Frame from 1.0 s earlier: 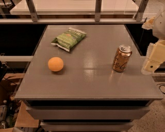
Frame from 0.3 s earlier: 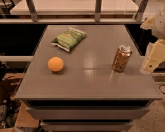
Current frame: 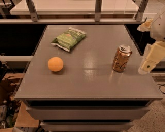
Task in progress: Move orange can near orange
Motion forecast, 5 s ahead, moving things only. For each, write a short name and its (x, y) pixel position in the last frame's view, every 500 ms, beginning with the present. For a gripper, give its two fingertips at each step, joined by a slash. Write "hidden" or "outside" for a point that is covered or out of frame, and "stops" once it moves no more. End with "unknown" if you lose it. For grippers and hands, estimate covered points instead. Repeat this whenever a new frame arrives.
orange soda can: (122, 59) (122, 59) (122, 59) (122, 59) (122, 59) (122, 58) (121, 57) (118, 52) (114, 48) (110, 48) (97, 49)
robot gripper: (137, 29)/(141, 72) (132, 33)/(136, 72) (129, 36)/(132, 71) (128, 39)/(131, 71) (125, 41)/(131, 71) (122, 45)/(127, 67) (122, 47)/(123, 61) (119, 42)/(120, 57) (115, 36)/(117, 54) (111, 37)/(113, 54) (97, 38)/(101, 54)

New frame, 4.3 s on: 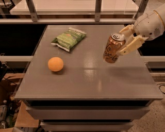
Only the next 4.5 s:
orange soda can: (114, 48) (102, 49) (89, 49) (77, 51) (71, 56) (70, 59) (69, 61) (69, 62) stops
robot gripper: (115, 37)/(117, 54) (102, 38)/(105, 54) (88, 39)/(93, 54) (76, 40)/(83, 56) (69, 44)/(76, 60) (68, 47)/(75, 63) (68, 48)/(75, 64) (67, 49)/(75, 65) (65, 49)/(76, 67) (62, 48)/(78, 69)

